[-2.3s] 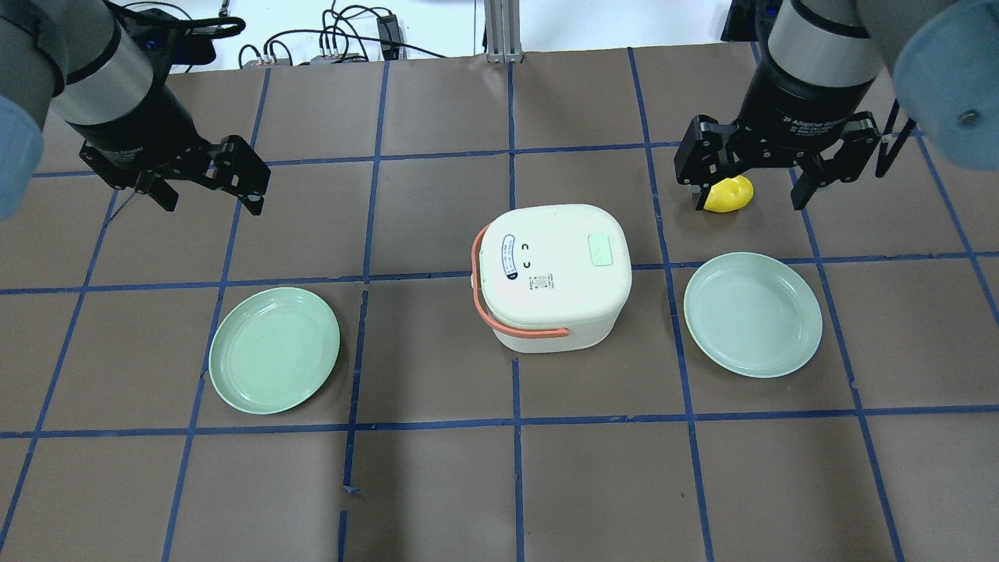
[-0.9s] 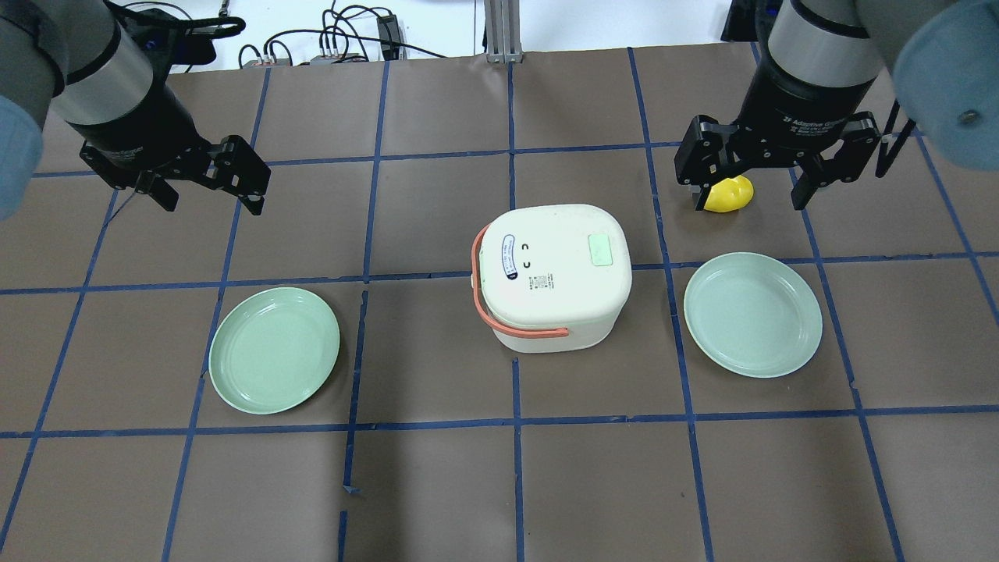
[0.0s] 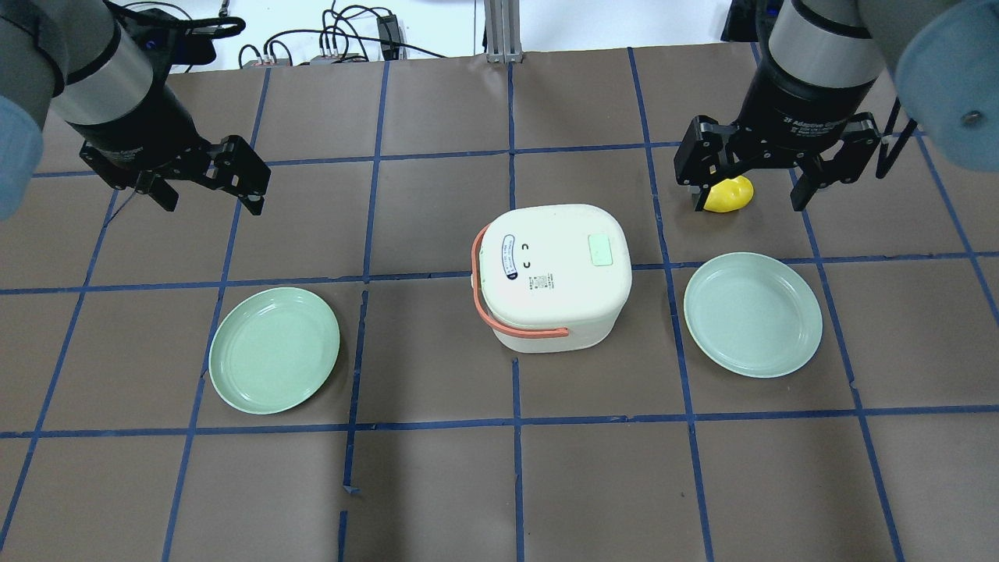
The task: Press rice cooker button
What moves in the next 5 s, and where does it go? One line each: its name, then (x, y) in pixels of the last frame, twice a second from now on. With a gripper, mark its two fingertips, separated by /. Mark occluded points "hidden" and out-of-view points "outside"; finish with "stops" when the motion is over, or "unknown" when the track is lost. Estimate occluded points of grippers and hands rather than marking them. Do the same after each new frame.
robot's right gripper: (700, 204)/(791, 204) (702, 204)/(791, 204) (722, 206)/(747, 206) (688, 198)/(688, 198) (617, 214)/(618, 214) (603, 244)/(603, 244) stops

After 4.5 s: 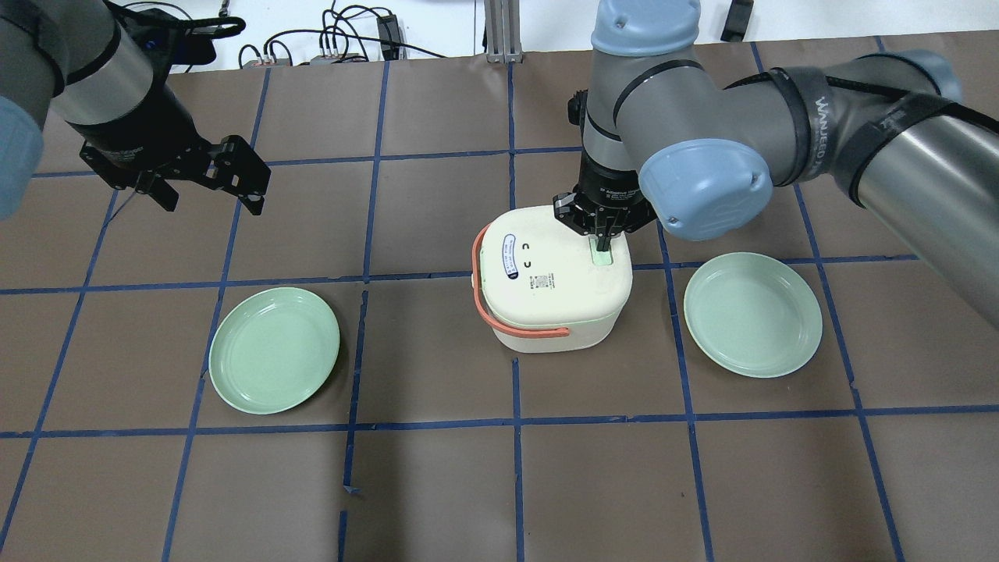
robot's right gripper: (603, 244)/(603, 244) (602, 242)/(603, 242) (613, 220)/(613, 220) (664, 167)/(669, 167) (665, 176)/(729, 173) (677, 179)/(763, 178) (689, 177)/(776, 175) stops

